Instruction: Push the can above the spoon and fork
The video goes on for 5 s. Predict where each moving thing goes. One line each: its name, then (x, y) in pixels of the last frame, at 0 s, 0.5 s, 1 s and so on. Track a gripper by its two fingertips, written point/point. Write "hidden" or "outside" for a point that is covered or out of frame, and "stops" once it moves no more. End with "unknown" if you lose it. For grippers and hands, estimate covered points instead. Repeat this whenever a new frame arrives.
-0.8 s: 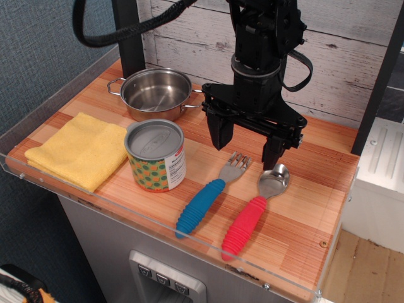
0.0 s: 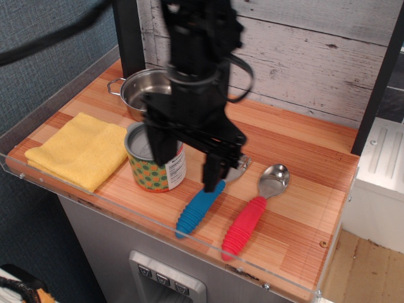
green and orange patterned can: (157, 156) (157, 156) (158, 155) (158, 155) (178, 144) (203, 131) (230, 121) (255, 114) (264, 114) (267, 114) (267, 114)
black robot gripper: (162, 165)/(209, 191) (146, 162)/(186, 188) (130, 159)/(164, 186) (115, 155)/(141, 183) (134, 143)/(158, 170) (161, 128)/(183, 155) (189, 117)/(211, 142) (210, 111)/(234, 136) (196, 110)/(224, 134) (151, 108)/(189, 125) (112, 88)/(158, 94)

